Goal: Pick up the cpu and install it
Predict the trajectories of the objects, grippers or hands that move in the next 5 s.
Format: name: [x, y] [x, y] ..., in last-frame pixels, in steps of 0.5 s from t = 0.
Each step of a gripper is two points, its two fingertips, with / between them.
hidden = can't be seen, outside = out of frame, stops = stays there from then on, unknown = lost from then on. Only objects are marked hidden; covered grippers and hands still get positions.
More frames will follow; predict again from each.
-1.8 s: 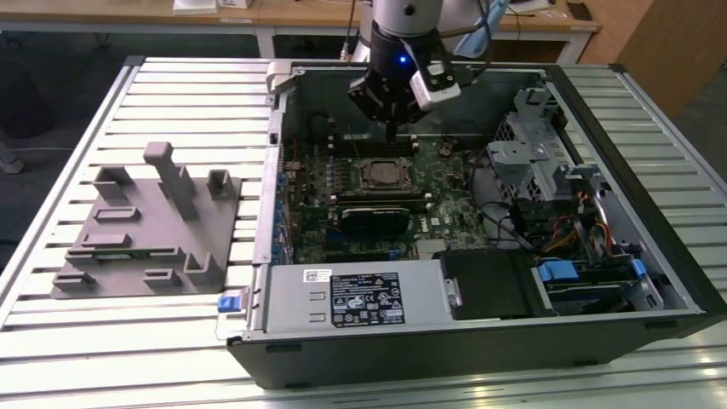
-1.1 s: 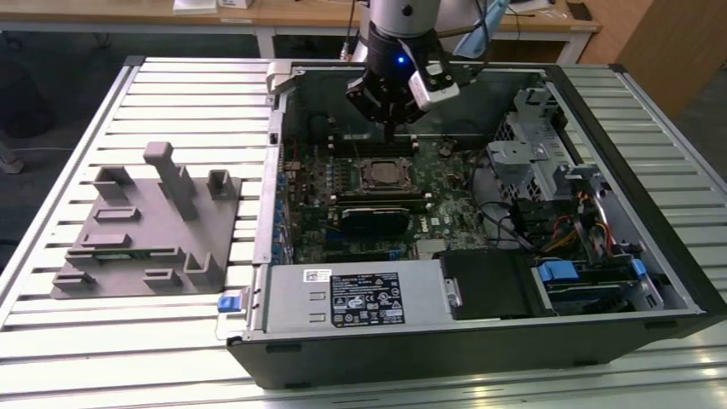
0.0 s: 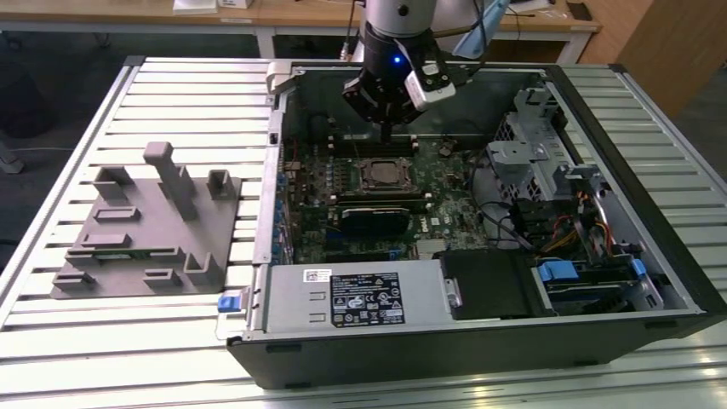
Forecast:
gripper: [384, 148]/[384, 148] [383, 148]/[382, 148] [380, 148]/[380, 148] [376, 148]/[376, 148] [374, 148]/[373, 148] [370, 148]/[369, 148] [364, 148]/[364, 148] [360, 148]/[359, 148] [356, 149]/[355, 149] [352, 149]/[352, 149] [348, 149]/[348, 149]

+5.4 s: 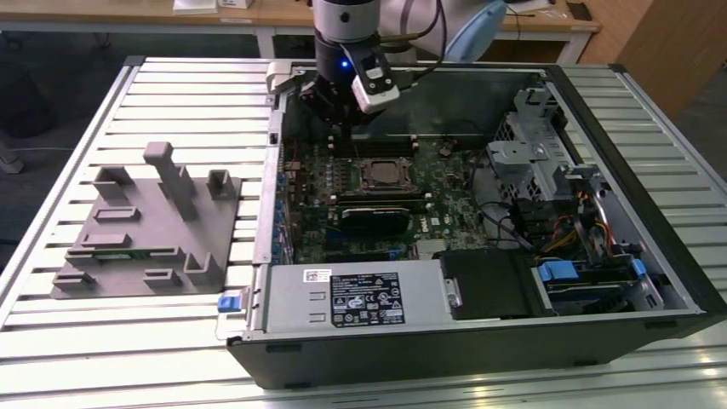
metal CPU socket lever: [356, 148] [356, 148] [358, 148] [364, 149] [369, 150] [375, 150] stops
gripper: [347, 149]/[346, 149] [344, 147]/[344, 147] [344, 144]/[344, 144] [345, 143]/[344, 143] [351, 143]/[351, 143] [360, 143]/[359, 143] [365, 143]/[365, 143] [365, 143]/[365, 143] [369, 146]/[368, 146] [370, 149]/[369, 149] [373, 151]/[373, 151]

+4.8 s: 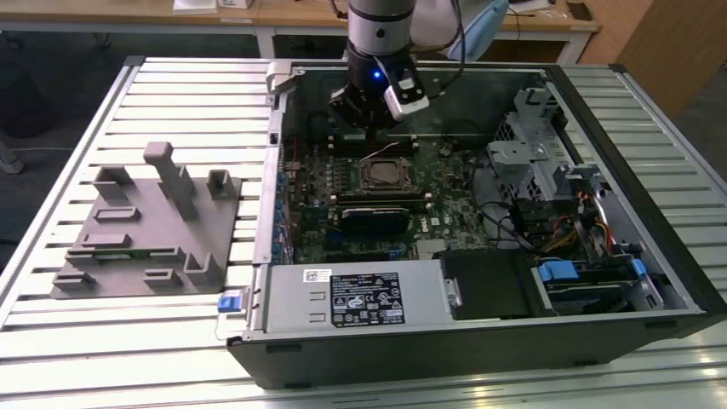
gripper: [371, 150]/[371, 150] [374, 151]/[374, 151] [375, 151]/[375, 151] [378, 150]/[377, 150] [381, 150]/[381, 150] [385, 150]/[385, 150] [389, 151]/[389, 151] [391, 153]/[390, 153] stops

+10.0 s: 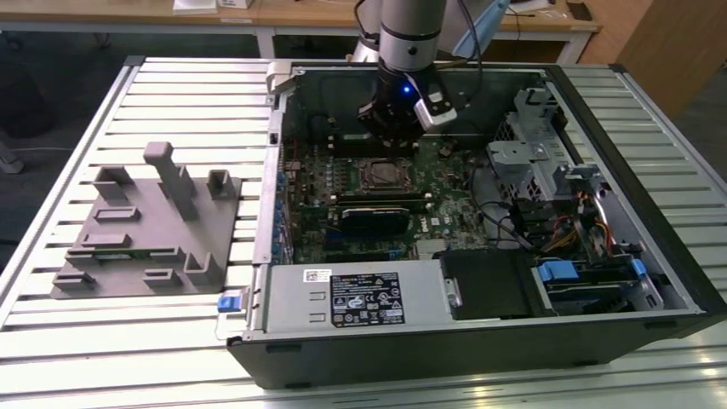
gripper: [393, 160]/[393, 160] [393, 161]/[393, 161] [393, 162]/[393, 162] [394, 164]/[393, 164] [394, 167]/[394, 167] [395, 162]/[395, 162] [396, 156]/[396, 156] [397, 158]/[396, 158] [398, 169]/[398, 169] [398, 173]/[398, 173] [399, 178]/[398, 178]

